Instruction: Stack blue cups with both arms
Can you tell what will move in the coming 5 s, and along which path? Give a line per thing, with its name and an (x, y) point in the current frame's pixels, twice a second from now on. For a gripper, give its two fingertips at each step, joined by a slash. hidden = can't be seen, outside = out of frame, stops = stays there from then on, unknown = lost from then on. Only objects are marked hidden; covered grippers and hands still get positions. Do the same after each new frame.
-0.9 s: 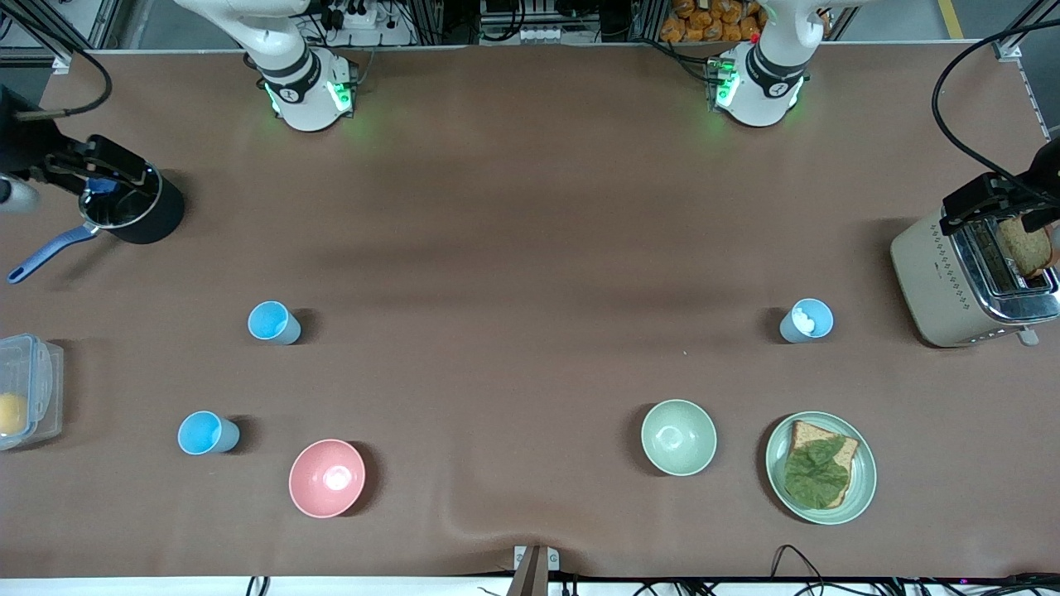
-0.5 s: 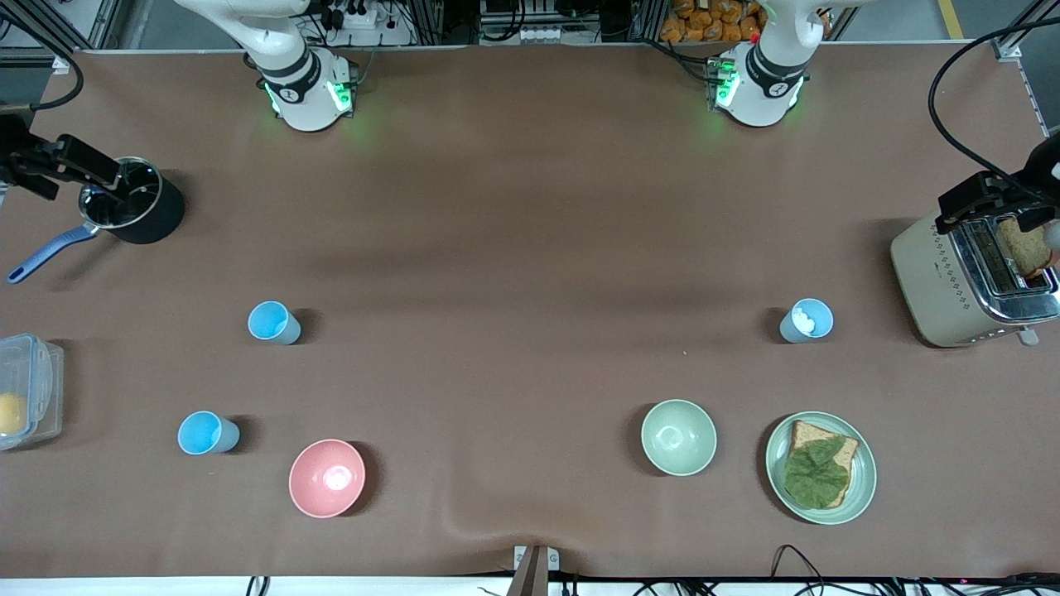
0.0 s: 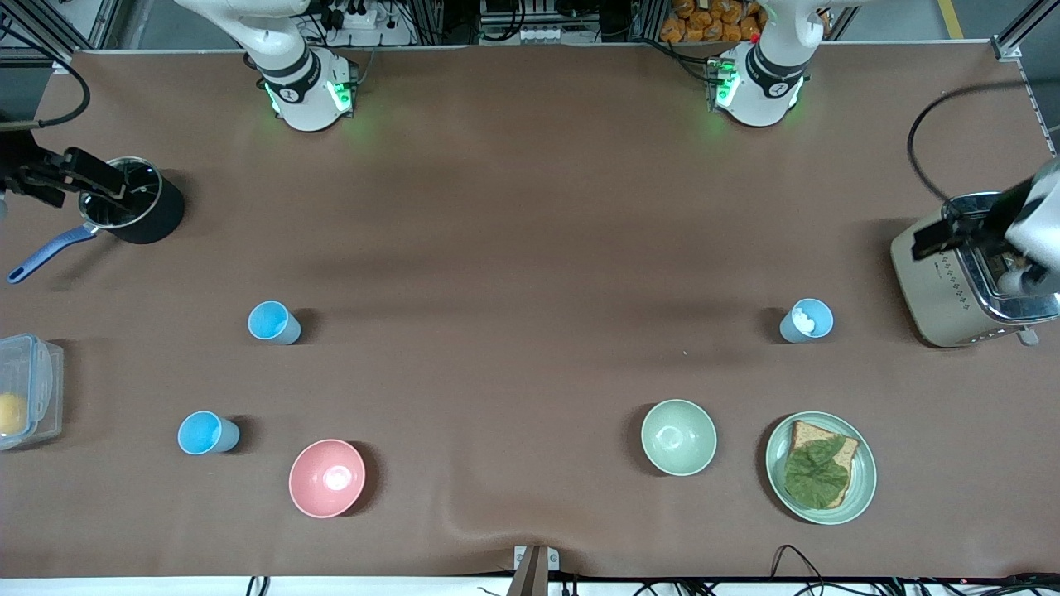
bright blue cup: (273, 323) (273, 323) (273, 323) hidden hidden hidden hidden (271, 315) (291, 293) (354, 263) (461, 253)
pale blue cup with white contents: (807, 321) (807, 321) (807, 321) (807, 321) (807, 321) (789, 327) (702, 323) (589, 298) (522, 283) stops
robot's left gripper: (916, 258)/(983, 254) (856, 300)/(907, 295) (828, 301)/(875, 297) (817, 309)/(858, 306) (813, 318)/(843, 316) (819, 329)/(820, 329) (728, 330)/(729, 330) (581, 285)/(582, 284) (538, 280)/(541, 280) (532, 286)/(567, 278) (642, 281)/(697, 268)
robot's right gripper: (67, 202)/(132, 204) (146, 265)/(202, 265) (264, 313)/(312, 306) (278, 315)/(323, 303) (275, 313)/(319, 299) (282, 320)/(301, 313) (275, 315)/(276, 314) (273, 303)/(274, 303) (311, 278)/(313, 278) (357, 255)/(360, 255) (480, 239)/(482, 239)

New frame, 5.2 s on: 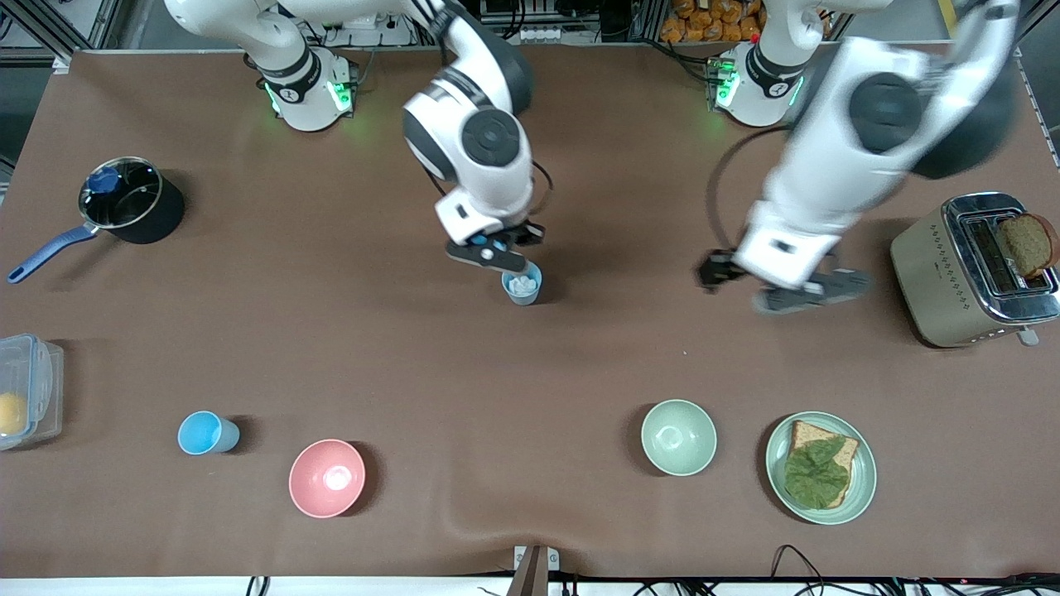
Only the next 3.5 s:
bright blue cup: (500, 252) (516, 262) (522, 272) stops
robot's left gripper: (707, 288)/(763, 276) (814, 305)/(873, 295) (849, 290)/(909, 278) (888, 244)/(957, 237) (887, 232)/(957, 224) (897, 209)/(968, 200) (901, 204)/(973, 195) (893, 201)/(964, 193)
robot's right gripper: (504, 244)/(505, 245) (528, 260)/(530, 260) (533, 265)/(535, 266) (526, 271)/(539, 273) (399, 283)/(452, 283) (258, 291)/(315, 278) (122, 245)/(184, 232) (93, 229)/(158, 221)

